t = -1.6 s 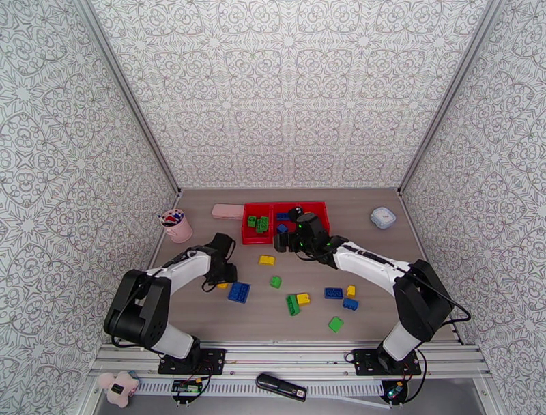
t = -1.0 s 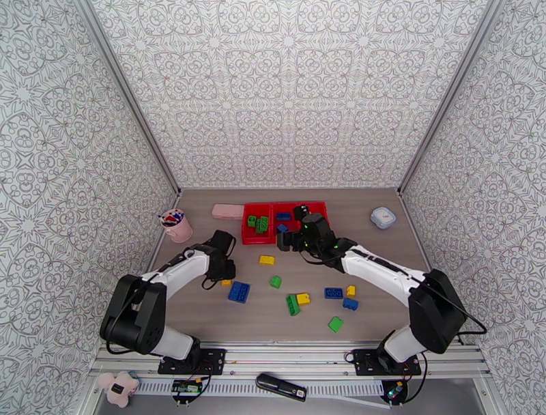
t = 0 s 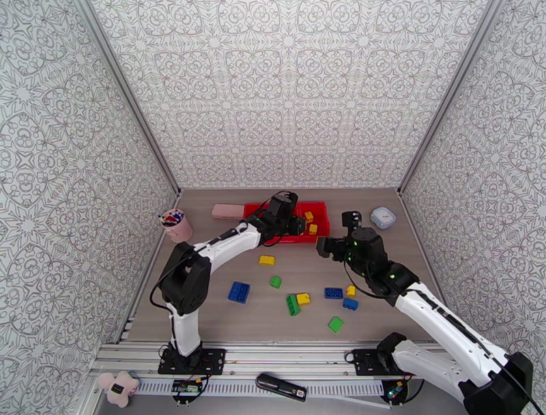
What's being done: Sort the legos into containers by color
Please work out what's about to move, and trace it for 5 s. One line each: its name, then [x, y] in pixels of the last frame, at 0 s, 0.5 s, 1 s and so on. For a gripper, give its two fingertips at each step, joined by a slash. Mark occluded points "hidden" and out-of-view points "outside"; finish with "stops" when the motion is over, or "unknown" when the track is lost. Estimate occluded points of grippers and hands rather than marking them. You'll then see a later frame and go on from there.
left gripper: [304, 227]/[295, 222] [310, 224]/[297, 218] [315, 221]/[300, 213] [317, 241]/[304, 223] [317, 275]/[311, 242] [317, 282]/[312, 247] [316, 284]/[312, 249] [310, 283]/[304, 248] [299, 281]/[290, 249] [294, 279]/[281, 249] [290, 276]/[275, 249]
right gripper: [321, 245]/[346, 234] [325, 250]/[349, 239] [329, 255]/[353, 245] [334, 267]/[356, 258] [341, 284]/[360, 276] [345, 290]/[360, 284] [345, 292]/[357, 287] [342, 282]/[352, 277] [329, 255]/[339, 249] [313, 229]/[321, 223] [309, 221]/[322, 214]

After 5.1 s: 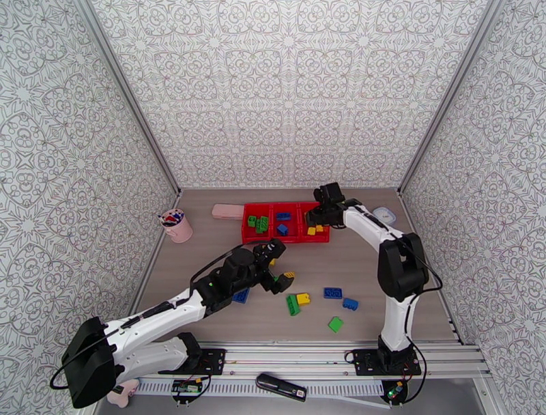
wide yellow lego brick: [267, 260] [267, 260] [267, 260] [268, 261] hidden hidden hidden hidden [311, 227] stops
left gripper: [290, 276]/[274, 249] [269, 261]/[245, 249] [242, 251]/[215, 252] [233, 253]/[205, 256] [233, 257]/[205, 258] [241, 261]/[213, 258] [255, 266]/[229, 256] [270, 272]/[244, 254] [278, 275]/[252, 253] [278, 277]/[253, 254] [287, 289]/[272, 261]
right gripper: [309, 220]/[322, 213] [294, 240]/[302, 223] [274, 254]/[274, 234] [264, 263]/[264, 246] [264, 265]/[263, 251] [271, 257]/[271, 246] [285, 242]/[288, 233] [299, 227]/[305, 219] [306, 219]/[317, 211] [316, 235]/[332, 223] [316, 268]/[334, 258]

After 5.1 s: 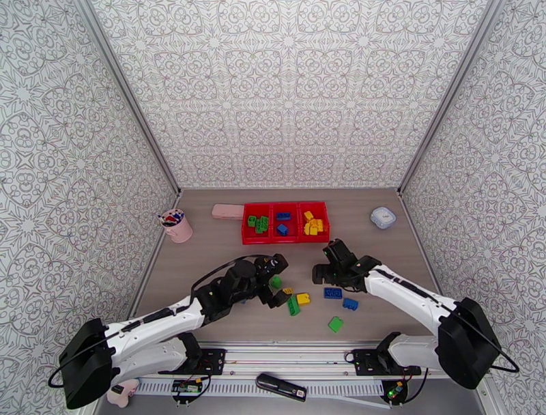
long dark blue lego brick: [333, 293] hidden hidden hidden hidden hidden [285, 222] stops
left gripper: [288, 292]/[276, 262] [289, 294]/[278, 264] [290, 296]/[280, 265] [292, 295]/[281, 265] [293, 293]/[281, 264] [294, 292]/[281, 263] [293, 292]/[280, 263] [297, 296]/[287, 266] [301, 300]/[295, 269] [305, 303]/[301, 272] [305, 305]/[302, 273]
right gripper: [317, 275]/[334, 265] [321, 285]/[335, 277] [323, 290]/[334, 283] [312, 268]/[322, 261] [299, 242]/[307, 234] [279, 217]/[288, 210] [276, 216]/[290, 209] [298, 240]/[314, 233] [320, 265]/[337, 256] [337, 287]/[356, 278] [338, 298]/[356, 292]

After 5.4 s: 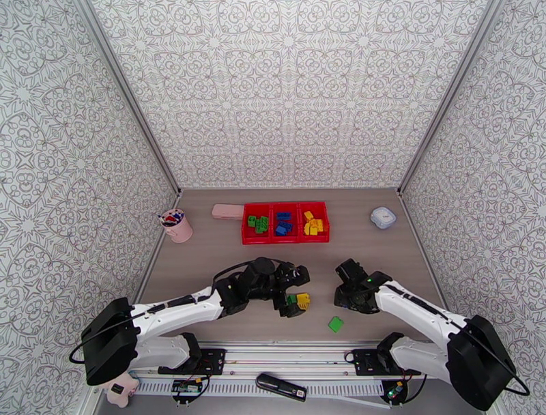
left gripper: [305, 306]/[302, 273] [304, 305]/[300, 272] [303, 304]/[298, 271] [300, 302]/[293, 270] [292, 296]/[279, 266] [284, 290]/[265, 262] [260, 279]/[236, 265] [243, 276]/[218, 278] [246, 281]/[220, 293] [245, 289]/[219, 301] [243, 291]/[227, 292]
right gripper: [340, 304]/[356, 300] [337, 295]/[351, 290] [334, 286]/[346, 280] [326, 274]/[337, 267] [303, 247]/[314, 240] [280, 220]/[290, 213] [282, 224]/[295, 213] [285, 233]/[300, 218] [286, 235]/[301, 220] stops

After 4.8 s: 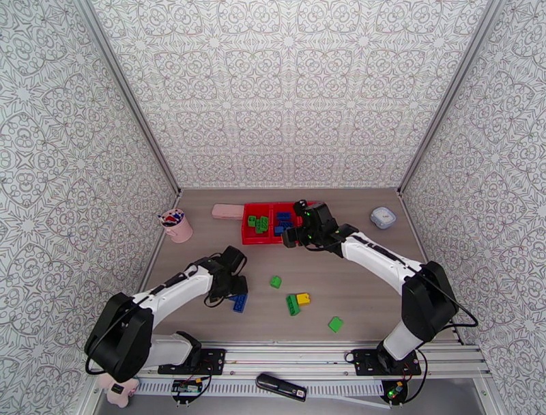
long blue lego brick: [235, 293] [235, 292] [243, 275] hidden [288, 220] [289, 223] stops
left gripper: [243, 291]/[225, 294] [243, 290]/[229, 289] [250, 274]/[236, 273] [273, 242]/[261, 240] [289, 222]/[277, 219] [291, 217]/[273, 214] [278, 227]/[254, 222] [258, 242]/[232, 235] [246, 252]/[218, 244] [245, 253]/[217, 247] [243, 256]/[216, 250]
right gripper: [287, 238]/[302, 223] [288, 240]/[305, 225] [295, 243]/[313, 227] [301, 247]/[320, 232] [305, 251]/[325, 236] [305, 261]/[320, 244] [293, 271]/[302, 252] [276, 279]/[280, 259] [266, 285]/[268, 265] [267, 286]/[271, 270] [270, 286]/[275, 273]

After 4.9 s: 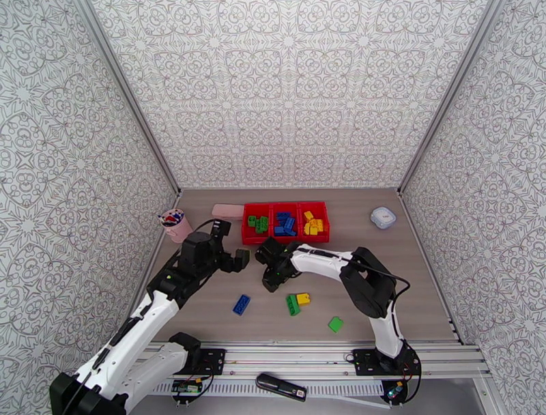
left gripper: [244, 254]/[217, 249] [241, 259]/[213, 255] [240, 264]/[214, 259] [237, 271]/[212, 269] [241, 270]/[215, 265] [250, 269]/[227, 259] [262, 278]/[245, 258] [273, 296]/[263, 265] [276, 308]/[270, 275] stops
right gripper: [269, 287]/[274, 273] [273, 282]/[278, 273] [273, 272]/[279, 262] [261, 240]/[268, 232] [253, 223]/[263, 216] [271, 235]/[282, 225] [296, 265]/[310, 253] [318, 300]/[336, 293] [328, 316]/[350, 315] [329, 323]/[350, 324] [329, 323]/[346, 325]

